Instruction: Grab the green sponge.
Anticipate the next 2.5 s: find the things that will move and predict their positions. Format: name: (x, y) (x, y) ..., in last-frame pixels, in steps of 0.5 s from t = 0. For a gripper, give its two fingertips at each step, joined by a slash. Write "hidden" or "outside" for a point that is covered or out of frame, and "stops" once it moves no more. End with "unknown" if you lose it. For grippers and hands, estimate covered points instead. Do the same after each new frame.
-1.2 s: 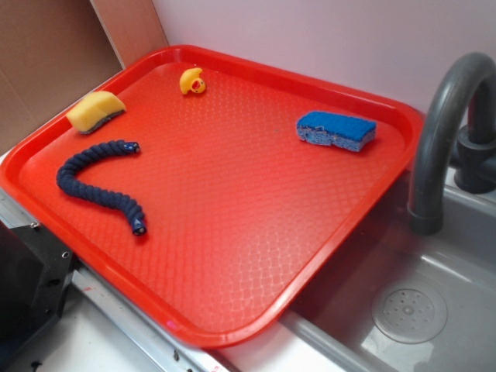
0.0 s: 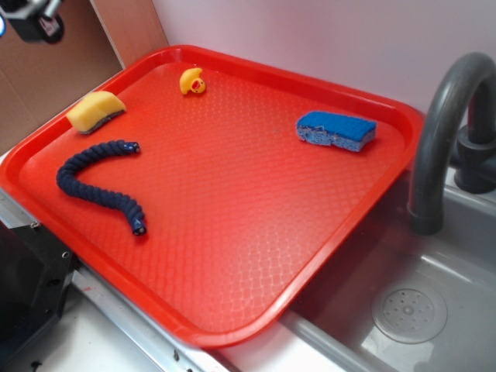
yellow and green sponge: (96, 112) (96, 112) (96, 112) (96, 112) (88, 114) (81, 117)
robot's right gripper: outside/(47, 40) (33, 67)/(75, 79) (59, 108)/(98, 123) (69, 113)/(108, 128) (74, 115)/(102, 126) (61, 112)/(79, 119)

